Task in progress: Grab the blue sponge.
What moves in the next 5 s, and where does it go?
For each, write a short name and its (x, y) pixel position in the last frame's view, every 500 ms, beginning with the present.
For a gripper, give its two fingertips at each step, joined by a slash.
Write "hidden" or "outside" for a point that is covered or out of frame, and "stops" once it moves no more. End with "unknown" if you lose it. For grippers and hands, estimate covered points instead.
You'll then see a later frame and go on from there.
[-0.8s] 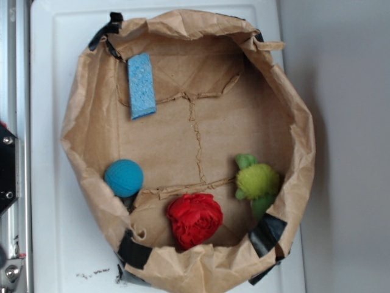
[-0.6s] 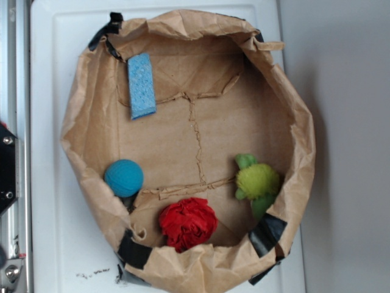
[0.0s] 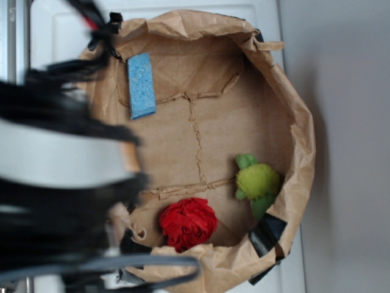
blue sponge: (141, 85) (141, 85) (141, 85) (141, 85) (141, 85) (141, 85) (141, 85) hidden (129, 120) stops
black robot gripper: outside outside (206, 71)/(275, 143) (181, 66)/(248, 128) (148, 58)/(218, 101) (132, 61)/(206, 95) (122, 74)/(194, 112) (123, 82)/(196, 120) (125, 84)/(200, 123) (126, 84)/(202, 127) (123, 89)/(202, 129)

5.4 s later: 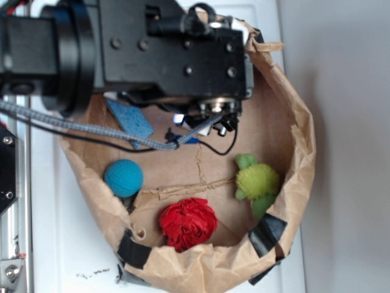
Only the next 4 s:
blue sponge: (129, 120) (129, 120) (129, 120) (129, 120) (129, 120) (132, 119) (149, 117) (168, 115) (178, 110)
black robot gripper: (116, 98)/(200, 129) (110, 100)/(190, 126) (112, 97)/(192, 116) (122, 92)/(206, 102) (111, 103)/(192, 105) (95, 110)/(169, 115) (126, 109)/(176, 113) (155, 105)/(184, 110) (167, 95)/(196, 110)

